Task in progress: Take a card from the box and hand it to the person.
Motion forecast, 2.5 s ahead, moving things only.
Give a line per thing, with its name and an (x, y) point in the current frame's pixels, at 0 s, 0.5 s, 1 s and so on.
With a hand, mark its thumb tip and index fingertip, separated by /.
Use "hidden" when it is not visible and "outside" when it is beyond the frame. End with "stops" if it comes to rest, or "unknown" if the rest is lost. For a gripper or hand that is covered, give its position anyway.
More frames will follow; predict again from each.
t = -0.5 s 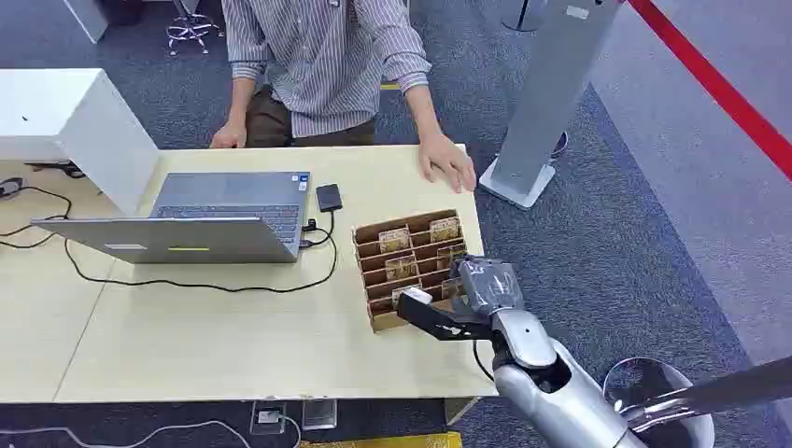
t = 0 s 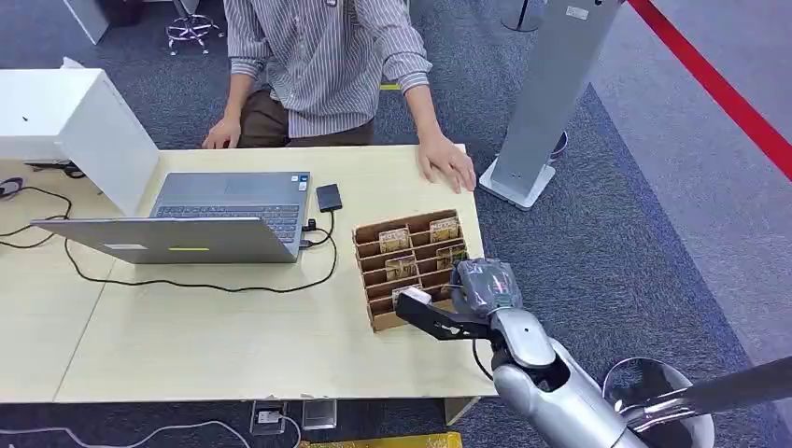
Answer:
small printed card: (455, 288) (457, 287) (457, 242) (455, 177) (450, 193) (48, 54)
human hand on the left: (233, 147)/(218, 153) (230, 145)/(217, 150) (224, 135)/(211, 143) stops
human hand on the right: (432, 181)/(458, 192) (428, 189)/(453, 200) (440, 201)/(462, 205) (420, 203)/(429, 213) (450, 191)/(437, 198) (45, 58)/(37, 51)
five-fingered robot hand: (457, 296)/(454, 282) (458, 295)/(454, 280) (460, 249)/(454, 236) (473, 188)/(475, 176) (465, 204)/(476, 142) (452, 241)/(497, 155)

